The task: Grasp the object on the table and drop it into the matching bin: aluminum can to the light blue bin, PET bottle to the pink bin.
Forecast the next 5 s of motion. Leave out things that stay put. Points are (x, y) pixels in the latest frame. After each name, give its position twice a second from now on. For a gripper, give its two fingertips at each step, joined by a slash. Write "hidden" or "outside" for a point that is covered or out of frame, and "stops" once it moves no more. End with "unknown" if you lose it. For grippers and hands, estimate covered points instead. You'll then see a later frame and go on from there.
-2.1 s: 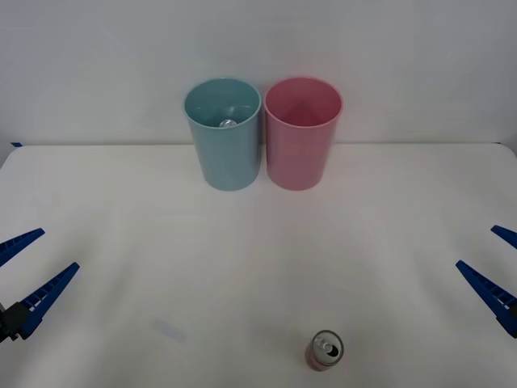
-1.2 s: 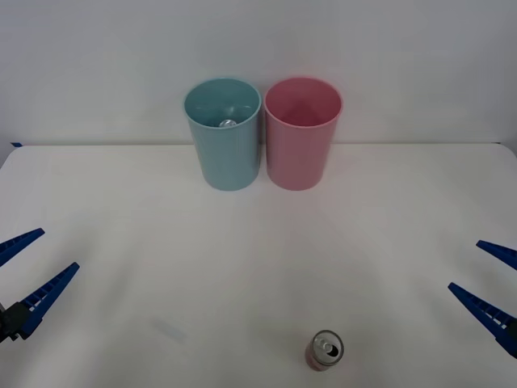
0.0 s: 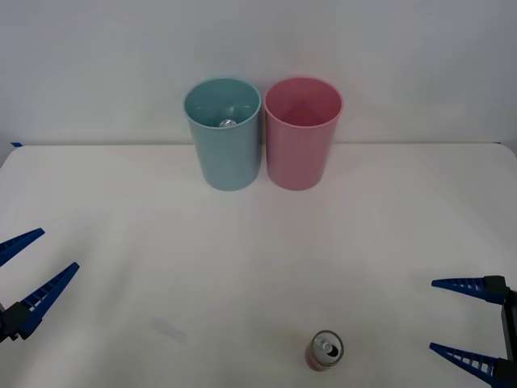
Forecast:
red aluminum can: (325, 351) (325, 351) (325, 351) (325, 351) (325, 351) (325, 351) (325, 351) (326, 350) (327, 347) (329, 342) (330, 321)
robot's right gripper: (434, 344)/(436, 287) (416, 372)/(414, 307) (397, 386)/(394, 318) (369, 385)/(371, 320) (345, 386)/(350, 324) outside/(331, 326) (310, 383)/(321, 322) (312, 371)/(319, 332) (315, 352)/(316, 348) (315, 346)/(316, 341) (315, 323)/(316, 319)

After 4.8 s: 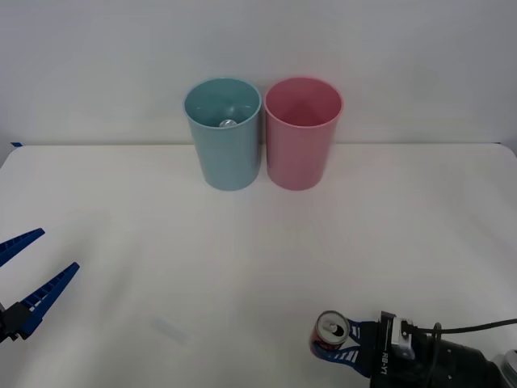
red aluminum can: (330, 334) (330, 302) (333, 259) (335, 216) (313, 169) (277, 121) (250, 78) (229, 52) (221, 47) (218, 48) (220, 115)
robot's right gripper: (315, 335)/(316, 331) (316, 301)/(318, 297) (325, 257)/(326, 254) (323, 211)/(325, 208) (298, 161)/(300, 158) (262, 114)/(264, 112) (232, 67)/(235, 65) (217, 47)/(220, 46) (210, 42)/(213, 41) (207, 44)/(210, 43) (190, 44)/(223, 34)

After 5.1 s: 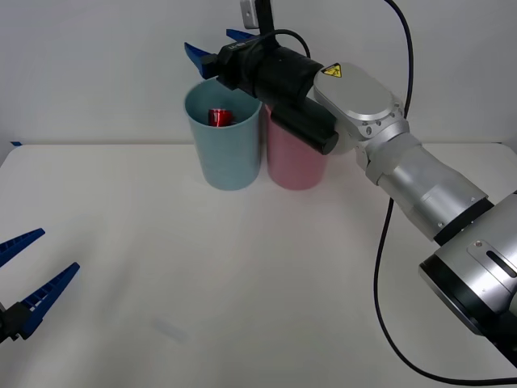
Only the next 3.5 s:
robot's right gripper: (187, 44)/(225, 33) (183, 46)/(228, 31) (198, 57)/(242, 38) (231, 93)/(270, 65) (273, 132)/(308, 98) (332, 175)/(364, 134) (391, 225)/(420, 181) (433, 267)/(461, 221)

